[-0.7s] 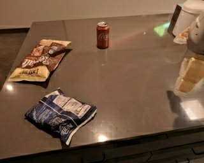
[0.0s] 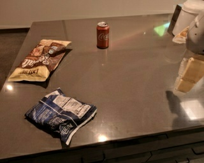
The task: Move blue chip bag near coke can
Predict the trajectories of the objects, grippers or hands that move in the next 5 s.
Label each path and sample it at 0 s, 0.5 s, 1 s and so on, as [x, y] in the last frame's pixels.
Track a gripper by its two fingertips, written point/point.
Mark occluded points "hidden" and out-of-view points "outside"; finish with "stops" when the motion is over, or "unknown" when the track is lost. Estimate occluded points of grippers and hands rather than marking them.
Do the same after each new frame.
blue chip bag: [61, 115] [61, 115] [61, 115] [61, 115] [61, 115] [61, 115] [61, 115] [61, 115] [61, 115] [61, 112] [62, 106]
robot gripper: [178, 94]/[173, 40] [158, 96]/[156, 42] [134, 102]/[135, 46] [111, 114]/[117, 59] [95, 123]/[101, 68] [83, 128]/[89, 75] [75, 131]/[82, 80] [73, 131]/[80, 87] [73, 133]/[79, 90] [74, 127]/[78, 95] [76, 118]/[77, 107]

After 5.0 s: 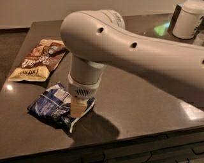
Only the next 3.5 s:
blue chip bag: [62, 106] [70, 91] [78, 75] [86, 64] [93, 59] [99, 56] [104, 53] [107, 58]
robot gripper: [76, 118]/[77, 107] [81, 102]/[83, 93] [87, 87]/[88, 80] [93, 74]/[94, 68] [98, 68]/[99, 62] [103, 64]/[104, 58] [107, 61]/[108, 56] [108, 61]/[109, 48]

